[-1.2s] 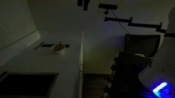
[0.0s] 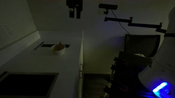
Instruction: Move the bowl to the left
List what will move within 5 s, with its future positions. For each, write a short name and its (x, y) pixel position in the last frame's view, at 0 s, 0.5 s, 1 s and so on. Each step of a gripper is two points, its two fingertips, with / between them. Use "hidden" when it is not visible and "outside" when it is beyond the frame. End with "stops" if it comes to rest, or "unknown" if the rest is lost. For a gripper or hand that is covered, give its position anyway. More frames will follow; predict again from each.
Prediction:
white bowl: (58, 49) (58, 49) (58, 49) (58, 49) (57, 49) (57, 49) (57, 49) (61, 50) (63, 52) (65, 55) (65, 55)
red utensil: (60, 46) (60, 46) (60, 46) (60, 46) (59, 46) (57, 46) (58, 46) (61, 47) (64, 49) (66, 51) (66, 51)
gripper: (77, 19)/(71, 18) (67, 33)/(61, 37) (60, 43)/(56, 49) (56, 47)/(53, 53) (56, 51)/(54, 54) (54, 52)/(54, 53) (53, 52)/(52, 52) (57, 53)/(56, 54) (60, 58)/(60, 59) (61, 58)/(60, 60) (61, 51)/(55, 57)

